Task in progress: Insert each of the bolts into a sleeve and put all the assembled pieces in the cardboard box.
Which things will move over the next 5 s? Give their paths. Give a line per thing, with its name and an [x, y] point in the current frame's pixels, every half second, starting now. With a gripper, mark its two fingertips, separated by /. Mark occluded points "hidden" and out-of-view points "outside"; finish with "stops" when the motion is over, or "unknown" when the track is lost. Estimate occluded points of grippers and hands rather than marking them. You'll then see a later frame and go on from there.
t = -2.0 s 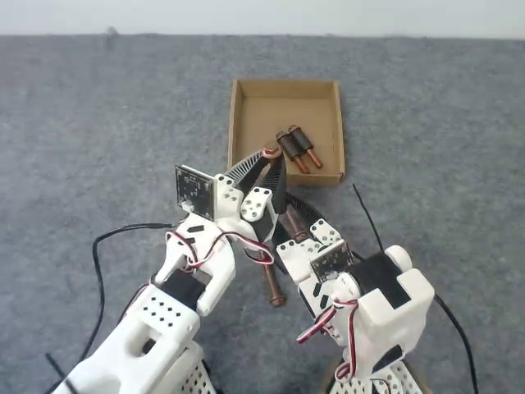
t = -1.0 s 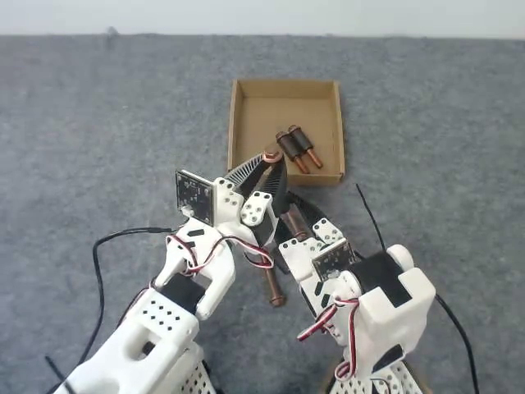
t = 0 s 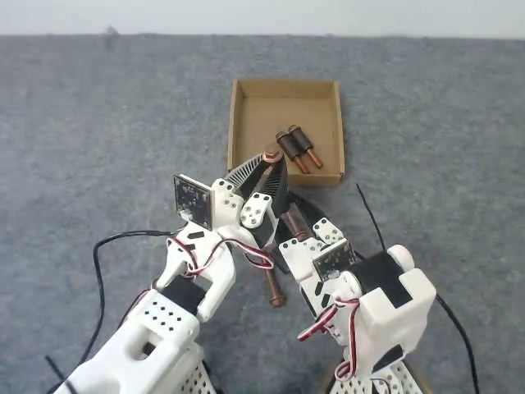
copper bolt: [272, 164] [270, 167] [269, 168] [272, 163] [272, 163] [270, 162] [269, 162] [273, 169] [275, 176] [279, 183] [285, 185]
left gripper: [266, 157]/[281, 162] [263, 160]/[278, 164] [262, 161]/[277, 165] [266, 158]/[281, 162] [266, 158]/[281, 162] [263, 156]/[278, 160] [262, 157]/[277, 160] [267, 163]/[281, 167] [268, 170]/[283, 175] [272, 177]/[287, 182] [278, 178]/[293, 182]

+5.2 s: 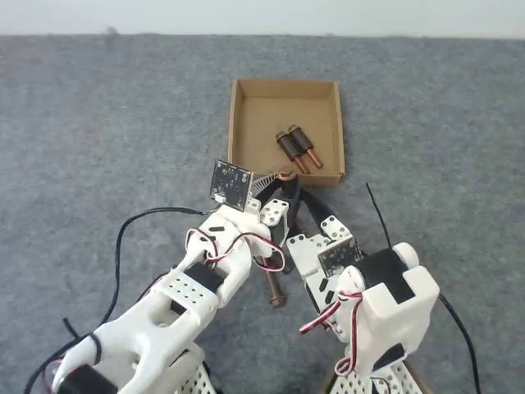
copper bolt: [286, 184] [286, 185] [292, 195] [292, 196] [293, 196] [303, 193] [310, 189] [325, 183] [342, 177] [351, 159] [341, 136]
black sleeve: [290, 194] [290, 194] [292, 195] [292, 196] [293, 196] [303, 193] [310, 188] [325, 181] [342, 174] [350, 155] [338, 130]
left gripper: [279, 176]/[294, 181] [279, 176]/[294, 181] [276, 187]/[306, 195] [249, 179]/[267, 181] [221, 170]/[229, 168] [169, 184]/[175, 183] [157, 219]/[165, 219] [152, 236]/[161, 236] [148, 249]/[157, 249] [146, 254]/[156, 254] [147, 256]/[157, 256]
right gripper: [282, 198]/[299, 191] [282, 198]/[299, 191] [284, 199]/[302, 191] [284, 199]/[302, 191] [285, 199]/[303, 191] [295, 195]/[313, 188] [301, 191]/[319, 184] [316, 184]/[334, 179] [333, 178]/[351, 172] [341, 157]/[359, 151] [331, 132]/[347, 126]

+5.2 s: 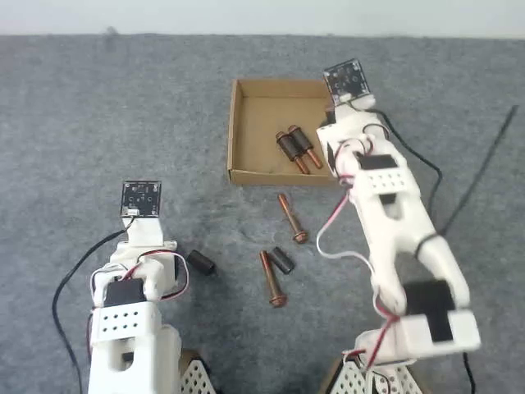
copper bolt: [337, 127] [330, 130] [322, 133] [316, 135] stops
black sleeve: [333, 120] [326, 122] [318, 125] [312, 127] stops
right gripper: [326, 122]/[343, 116] [324, 125]/[342, 118] [321, 127]/[341, 121] [322, 129]/[343, 124] [325, 148]/[347, 143] [298, 203]/[319, 192] [277, 243]/[297, 228] [270, 259]/[289, 243] [271, 264]/[291, 248] [273, 264]/[289, 252] [279, 253]/[293, 242]

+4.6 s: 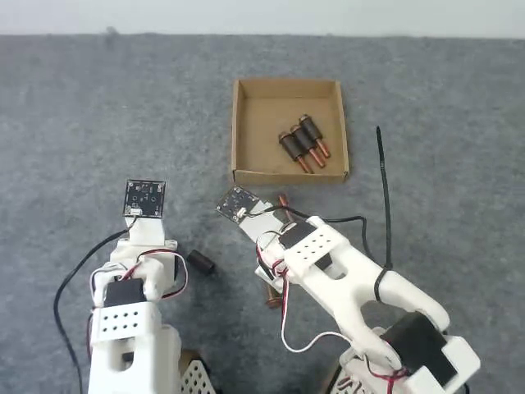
left gripper: [148, 256]/[158, 256] [148, 256]/[158, 256] [148, 256]/[158, 256] [148, 256]/[158, 256] [155, 245]/[165, 246] [198, 228]/[206, 233] [254, 214]/[259, 226] [271, 206]/[276, 226] [277, 196]/[285, 219] [276, 198]/[284, 219] [273, 203]/[277, 224]
right gripper: [274, 263]/[288, 253] [280, 250]/[294, 239] [333, 223]/[349, 217] [390, 217]/[407, 219] [415, 232]/[431, 237] [419, 240]/[436, 246] stops

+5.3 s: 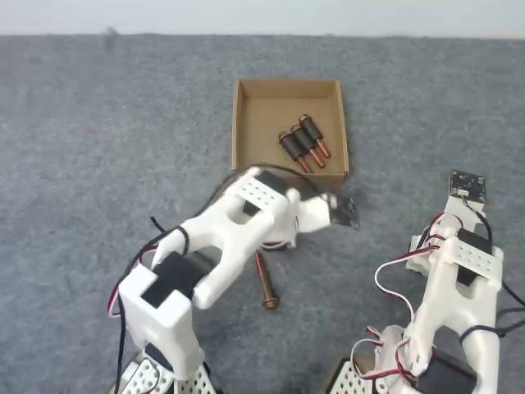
copper bolt: hidden hidden hidden hidden hidden hidden hidden hidden hidden [242, 212] [193, 207]
left gripper: [271, 207]/[273, 227] [281, 203]/[283, 223] [291, 199]/[292, 220] [296, 196]/[297, 217] [296, 194]/[297, 214] [295, 192]/[297, 210] [294, 192]/[297, 206] [290, 197]/[297, 207] [275, 201]/[286, 208] [237, 196]/[250, 201] [186, 196]/[200, 196]

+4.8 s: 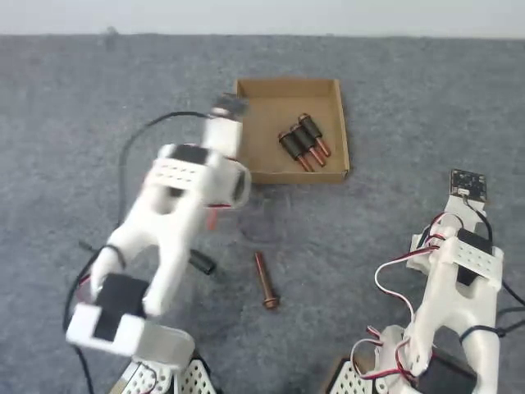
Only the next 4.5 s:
black sleeve: hidden hidden hidden hidden [376, 135] [364, 143] [350, 158] [331, 180] [309, 187] [284, 198]
copper bolt: [214, 205] [162, 209] [157, 215] [153, 222] [148, 229] stops
left gripper: [208, 193]/[222, 195] [153, 201]/[167, 198] [148, 208]/[162, 205] [143, 215]/[157, 212] [139, 222]/[153, 218] stops
right gripper: [421, 242]/[437, 248] [413, 239]/[430, 243] [398, 205]/[415, 208] [383, 172]/[400, 172] [367, 139]/[386, 137] [355, 146]/[373, 147] [342, 161]/[360, 161] [322, 184]/[340, 182] [301, 191]/[319, 186] [276, 202]/[293, 195]

